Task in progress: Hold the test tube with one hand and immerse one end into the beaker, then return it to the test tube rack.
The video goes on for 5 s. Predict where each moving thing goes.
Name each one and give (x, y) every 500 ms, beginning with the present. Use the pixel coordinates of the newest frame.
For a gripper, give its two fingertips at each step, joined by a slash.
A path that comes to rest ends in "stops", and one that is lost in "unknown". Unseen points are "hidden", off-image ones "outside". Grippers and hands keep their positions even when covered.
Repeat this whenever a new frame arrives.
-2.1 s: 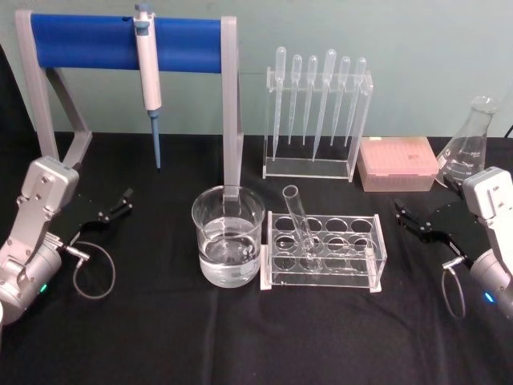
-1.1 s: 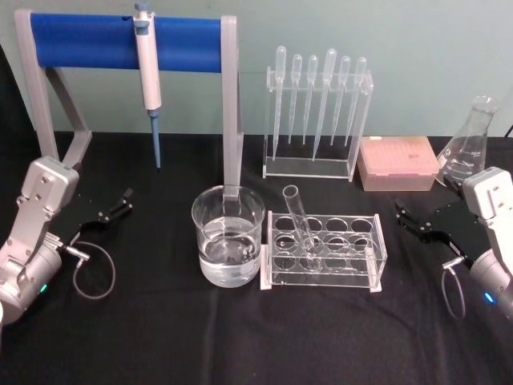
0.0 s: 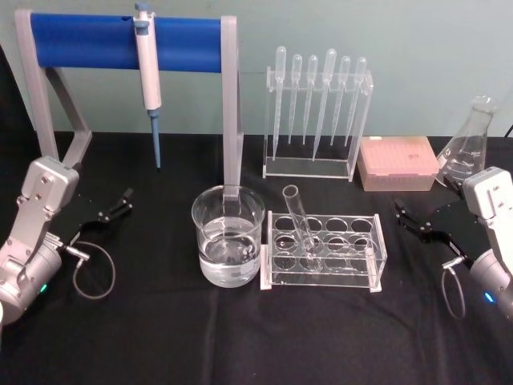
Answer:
right gripper: (397, 202)/(446, 177) (397, 202)/(446, 177) (400, 202)/(446, 174) (403, 203)/(446, 171) (404, 213)/(442, 175) (397, 262)/(419, 210) (359, 260)/(381, 207) (320, 257)/(343, 204) (299, 250)/(322, 199) (281, 242)/(306, 193) (275, 234)/(296, 195)

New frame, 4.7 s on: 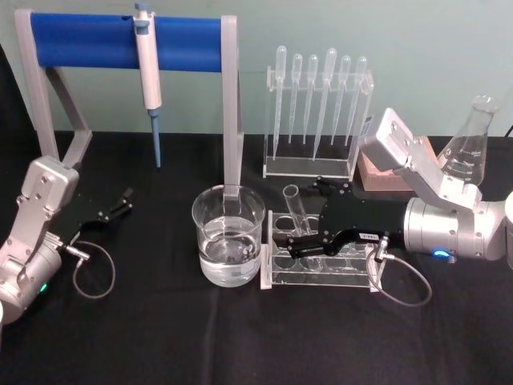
glass test tube: (302, 229) (303, 230) (303, 230) (304, 231) (307, 223) (313, 201) (319, 179) (323, 159) (323, 151) stops
right gripper: (274, 238)/(299, 191) (276, 231)/(294, 198) (277, 225)/(289, 205) (277, 225)/(289, 207) (281, 214)/(293, 197) (292, 188)/(303, 171) (302, 161)/(313, 145) (309, 138)/(319, 123) (309, 129)/(319, 115) stops

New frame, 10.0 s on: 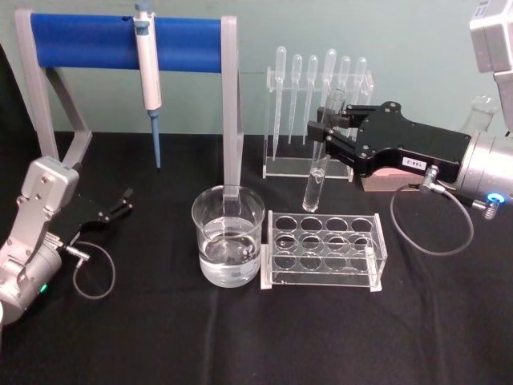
glass test tube: (323, 151) (323, 151) (315, 147) (307, 143) (299, 140) (261, 141) (236, 146) (238, 168) (237, 184) (236, 200) (236, 209)
right gripper: (309, 129)/(319, 114) (309, 129)/(319, 114) (301, 125)/(311, 110) (293, 122)/(303, 106) (285, 118)/(295, 102) (244, 119)/(255, 103) (219, 124)/(229, 110) (220, 147)/(230, 132) (219, 164)/(229, 149) (218, 182)/(229, 167) (218, 192)/(229, 177)

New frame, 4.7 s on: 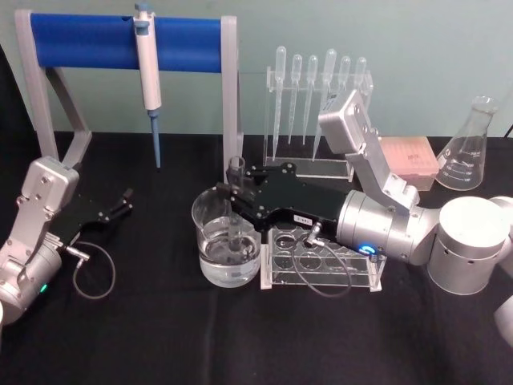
glass test tube: (236, 206) (236, 210) (236, 215) stops
right gripper: (218, 189)/(228, 174) (218, 194)/(229, 179) (219, 200)/(229, 184) (219, 204)/(229, 188) stops

